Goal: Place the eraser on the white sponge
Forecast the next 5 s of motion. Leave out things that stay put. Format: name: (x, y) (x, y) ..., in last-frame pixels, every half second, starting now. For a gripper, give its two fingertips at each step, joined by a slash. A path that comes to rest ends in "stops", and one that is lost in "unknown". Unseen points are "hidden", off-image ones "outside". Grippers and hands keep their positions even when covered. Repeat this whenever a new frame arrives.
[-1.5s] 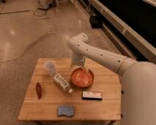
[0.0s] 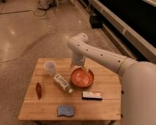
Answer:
black eraser with white label: (92, 96) (92, 96) (92, 96) (92, 96) (92, 96) (92, 96) (92, 95) (90, 94) (90, 95) (91, 99) (90, 103)
robot's right gripper: (84, 73)/(68, 71) (84, 73)/(68, 71) (92, 78)/(77, 74) (100, 86)/(85, 79) (103, 95)/(89, 84) (104, 99)/(90, 88) (102, 102)/(88, 91) (98, 103)/(86, 92) (95, 101)/(87, 93) (93, 97)/(91, 95) (91, 100)/(90, 100)

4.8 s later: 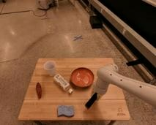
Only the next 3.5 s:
black eraser with white label: (92, 101) (85, 108) (76, 114) (70, 115) (66, 114) (63, 112) (63, 109) (63, 108)
robot's right gripper: (93, 98)/(92, 97) (86, 105)/(85, 104) (76, 110)/(74, 110) (69, 113)/(68, 112) (66, 113)/(61, 112) (69, 109)/(54, 107) (72, 105)/(55, 103) (75, 100)/(58, 98)

